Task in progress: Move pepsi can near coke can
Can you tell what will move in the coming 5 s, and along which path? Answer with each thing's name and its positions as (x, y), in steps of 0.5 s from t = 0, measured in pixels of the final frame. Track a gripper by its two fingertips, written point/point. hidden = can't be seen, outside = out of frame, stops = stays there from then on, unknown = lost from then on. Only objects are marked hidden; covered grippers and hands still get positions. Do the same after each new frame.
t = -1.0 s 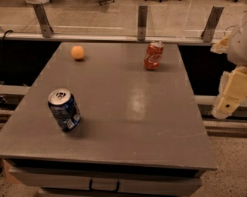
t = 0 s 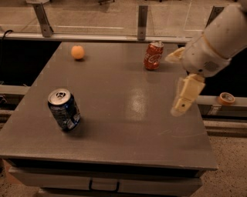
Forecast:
blue Pepsi can: (64, 110) (64, 110) (64, 110) (64, 110) (64, 110) (64, 110) (69, 106) (75, 101) (97, 81) (104, 74) (123, 59)
robot gripper: (175, 113)/(166, 59) (147, 116)/(138, 64) (146, 117)/(136, 64) (122, 128)/(116, 74) (88, 137)/(88, 82) (66, 137)/(68, 88) (61, 128)/(66, 89) (64, 116)/(71, 86) (86, 93)/(95, 66) (93, 87)/(102, 60) (112, 71)/(121, 44)

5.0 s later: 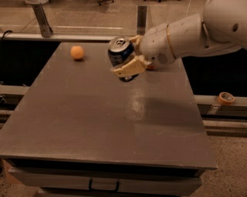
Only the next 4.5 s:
blue Pepsi can: (123, 59) (147, 42) (165, 35) (170, 44) (172, 49) (171, 53) (171, 59) (171, 63) stops
robot gripper: (112, 71)/(121, 44) (135, 53)/(146, 28) (151, 45)/(164, 22) (158, 52)/(169, 32) (159, 56)/(171, 38) (159, 59)/(170, 43) (157, 68)/(175, 44) (158, 75)/(183, 40) (165, 72)/(191, 34) (187, 56)/(222, 8)

